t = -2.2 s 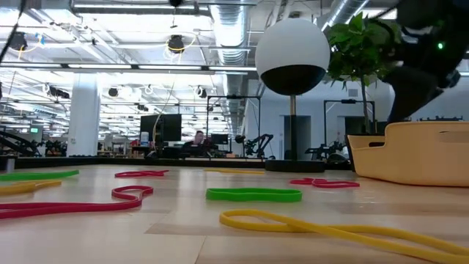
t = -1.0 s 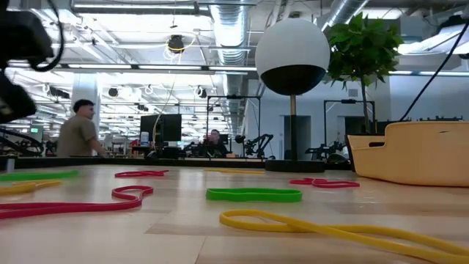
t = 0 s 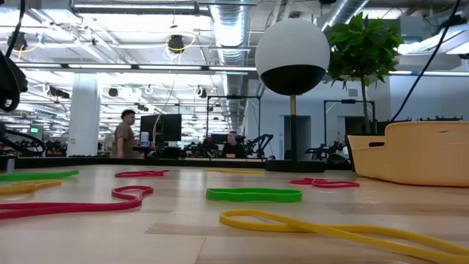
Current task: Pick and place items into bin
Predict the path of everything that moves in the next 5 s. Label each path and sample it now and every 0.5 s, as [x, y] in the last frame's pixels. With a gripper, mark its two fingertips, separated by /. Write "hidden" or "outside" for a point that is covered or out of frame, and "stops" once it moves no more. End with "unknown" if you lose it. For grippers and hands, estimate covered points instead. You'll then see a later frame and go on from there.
teal rubber band: hidden hidden hidden hidden hidden [143, 99] [154, 110] [152, 108] [135, 107] [136, 109] [154, 110]
robot's left gripper: outside outside outside outside [42, 94]/[42, 94] [137, 45]/[137, 45] [153, 54]/[153, 54] stops
robot's right gripper: outside outside outside outside outside [216, 28]/[215, 53] [153, 43]/[163, 63] [155, 88]/[160, 95] [160, 97]/[161, 98] [149, 79]/[157, 89] [144, 66]/[150, 73]

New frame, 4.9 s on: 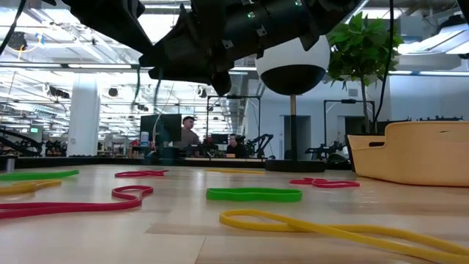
teal rubber band: [150, 109] [171, 116] [192, 123] [302, 102] [378, 106] hidden hidden hidden hidden hidden hidden
robot's left gripper: [153, 54]/[153, 54] [151, 55]/[151, 55] [146, 62]/[143, 61] [128, 79]/[126, 79] [124, 89]/[122, 89] stops
robot's right gripper: [142, 63]/[150, 73] [150, 76]/[150, 76] [180, 105]/[181, 105] [305, 36]/[305, 36] [377, 88]/[377, 88] [390, 136]/[394, 134] [389, 121]/[394, 120] outside outside outside outside

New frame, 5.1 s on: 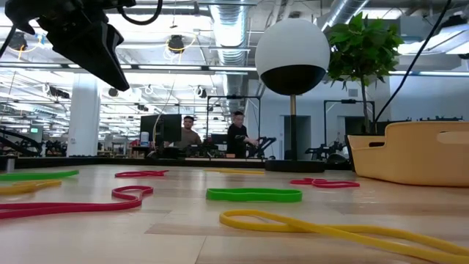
red rubber band: hidden hidden [435, 28] [418, 71] hidden hidden hidden hidden hidden hidden hidden
robot's right gripper: outside outside [432, 4]/[432, 4] [396, 30]/[396, 30] [403, 86]/[403, 86] [417, 126]/[416, 124] [363, 89]/[362, 91] [304, 121]/[309, 123] [305, 174]/[311, 174] [304, 181]/[311, 180] [306, 165]/[307, 165]

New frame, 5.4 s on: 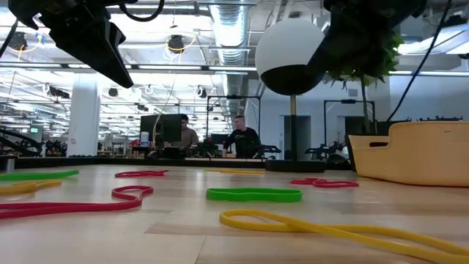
red rubber band: [325, 183] [317, 181] [309, 178] [303, 177] [302, 177] [302, 175] [328, 92] [406, 104] [450, 131] hidden hidden
robot's left gripper: [130, 84]/[128, 84] [131, 83]/[129, 83] [131, 83]/[130, 83] [132, 83]/[130, 83] [132, 83]/[130, 83] [132, 83]/[130, 82] [131, 86]/[129, 85] [126, 104]/[124, 104] [148, 82]/[146, 81] [148, 83]/[146, 81] [147, 4]/[146, 0]
robot's right gripper: [306, 75]/[307, 75] [320, 179]/[324, 179] [306, 181]/[312, 181] [291, 172]/[298, 172] [292, 175]/[299, 175] [288, 181]/[290, 181] [305, 72]/[305, 72] [412, 101]/[412, 101] [432, 131]/[433, 130] [418, 126]/[424, 122] [356, 4]/[361, 12]

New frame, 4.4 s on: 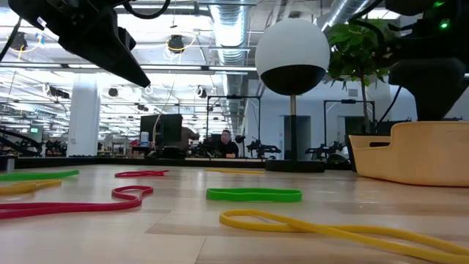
red rubber band: [141, 174] [141, 174] [141, 174] [141, 174] [142, 174] [145, 173] [147, 173] [194, 152] [237, 81] [247, 60] [248, 62]
robot's left gripper: [148, 83]/[145, 81] [148, 33]/[146, 30] outside [139, 36]/[138, 32] [150, 118]/[151, 117] [158, 161]/[160, 161] [159, 174]/[162, 174] [195, 147]/[195, 146] [238, 56]/[238, 56] [261, 42]/[261, 42] [261, 39]/[261, 39]
robot's right gripper: [425, 132]/[430, 128] [360, 31]/[365, 36] outside outside/[345, 3] [316, 19]/[313, 34] [309, 13]/[308, 27] [304, 21]/[303, 33] [299, 46]/[301, 55] [285, 51]/[286, 61] [245, 54]/[246, 65] [245, 57]/[246, 65]

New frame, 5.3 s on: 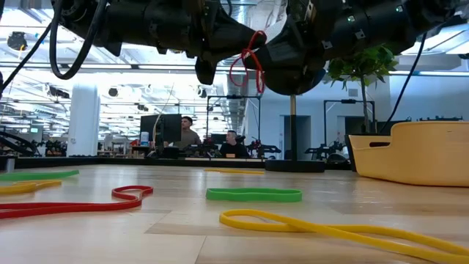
red rubber band: [248, 64] [300, 78] [352, 93] [383, 101] hidden hidden hidden hidden hidden hidden hidden
red rubber band: [73, 203] [73, 203] [73, 203] [73, 203] [73, 203] [73, 203] [73, 203] [73, 203] [74, 203] [91, 192] [193, 114]
robot's left gripper: [261, 41]/[261, 41] [253, 72]/[255, 68] [243, 96]/[245, 93] [244, 95]/[245, 92] [244, 95]/[245, 92] [243, 86]/[242, 81] [175, 81]/[166, 74] [143, 157]/[139, 156] [147, 193]/[144, 195] [155, 186]/[155, 186] [198, 45]/[198, 45]
robot's right gripper: [245, 64]/[245, 65] [267, 66]/[267, 66] [340, 62]/[340, 62] [391, 104]/[391, 104] [399, 116]/[402, 117] [372, 90]/[375, 92] outside outside outside outside [286, 7]/[286, 14]

